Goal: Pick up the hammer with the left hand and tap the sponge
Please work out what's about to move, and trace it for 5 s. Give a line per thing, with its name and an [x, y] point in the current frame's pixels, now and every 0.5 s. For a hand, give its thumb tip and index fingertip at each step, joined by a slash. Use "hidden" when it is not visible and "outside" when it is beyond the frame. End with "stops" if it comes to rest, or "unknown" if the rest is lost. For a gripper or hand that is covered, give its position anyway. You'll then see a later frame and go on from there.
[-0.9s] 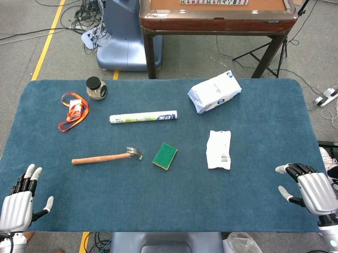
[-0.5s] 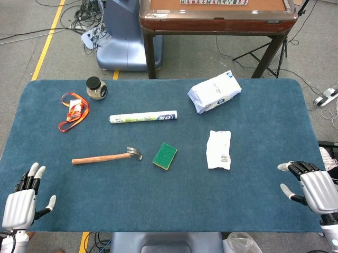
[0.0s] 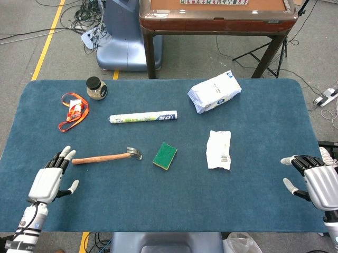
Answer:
claw hammer with wooden handle: [110, 157] [110, 157] [110, 157] [110, 157] [110, 157] [110, 157] [109, 158] [109, 158] [114, 161] [118, 158] [128, 156]
left robot hand: [77, 181]/[74, 151] [99, 166]/[101, 145] [105, 162]/[107, 143] [111, 164]/[113, 148] [116, 164]/[116, 150] [117, 161]/[117, 152] [117, 161]/[117, 153] [116, 161]/[116, 153] [123, 162]/[123, 155] [130, 160]/[131, 153] [138, 159]/[140, 152]
right robot hand: [284, 179]/[281, 161] [287, 182]/[285, 164] [290, 183]/[288, 166] stops

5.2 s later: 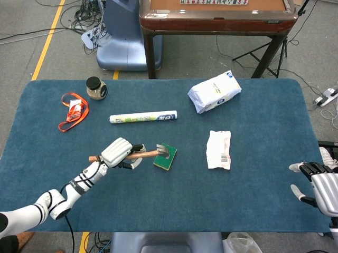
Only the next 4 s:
claw hammer with wooden handle: [132, 155] [133, 155] [133, 156] [132, 155] [132, 155] [125, 154] [112, 153] [108, 155] [110, 165]
left robot hand: [141, 159]/[144, 152] [143, 159]/[146, 153] [144, 159]/[147, 153] [142, 159]/[145, 152] [142, 157]/[145, 151] [136, 156]/[138, 149] [125, 155]/[126, 148] [117, 157]/[123, 134] [92, 159]/[91, 131]

